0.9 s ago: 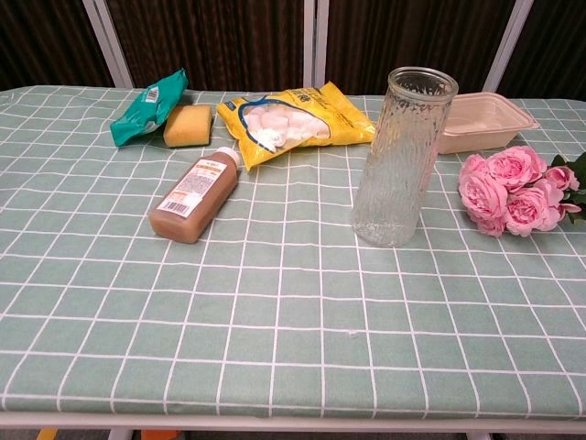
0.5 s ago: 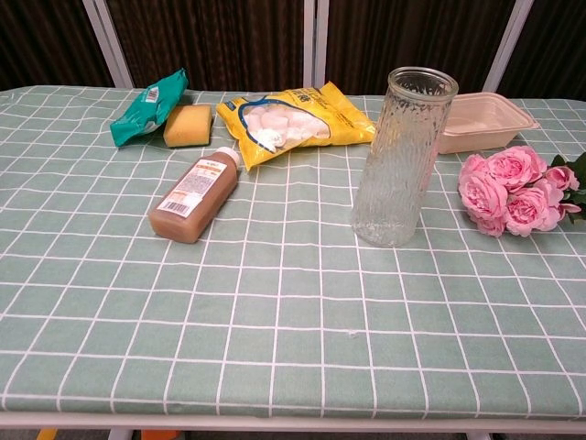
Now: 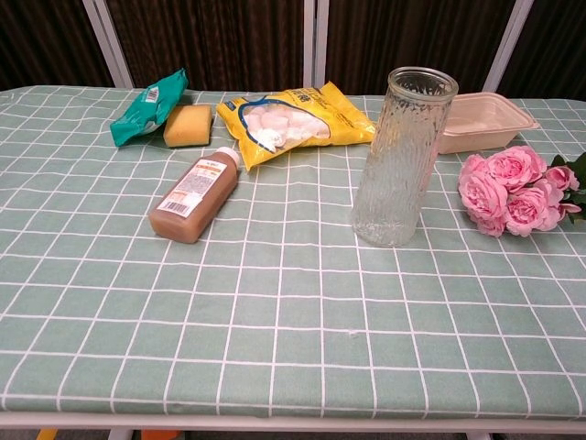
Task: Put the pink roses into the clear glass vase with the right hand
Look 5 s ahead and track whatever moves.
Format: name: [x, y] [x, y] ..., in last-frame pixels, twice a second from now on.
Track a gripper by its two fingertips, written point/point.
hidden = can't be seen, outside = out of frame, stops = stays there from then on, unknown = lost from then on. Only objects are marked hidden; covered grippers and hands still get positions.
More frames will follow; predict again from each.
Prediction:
pink rose bouquet: [526, 191] [526, 191] [525, 191] [522, 188] [530, 185] [550, 87] [564, 15] hidden [451, 20] [453, 31] [463, 38]
right black robot gripper: outside [543, 136]/[584, 200] [496, 150]/[554, 224] [480, 147]/[538, 220] [502, 146]/[542, 202] outside outside outside outside outside outside

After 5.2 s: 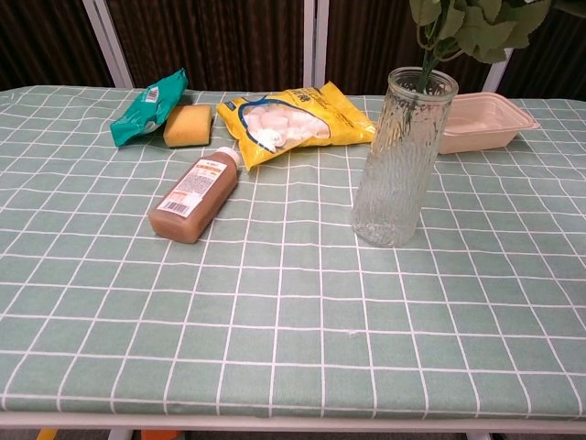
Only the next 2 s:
pink rose bouquet: [469, 38] [449, 51] [438, 55] stops
right black robot gripper: outside outside [420, 7]/[422, 8] [446, 8]/[456, 8] outside

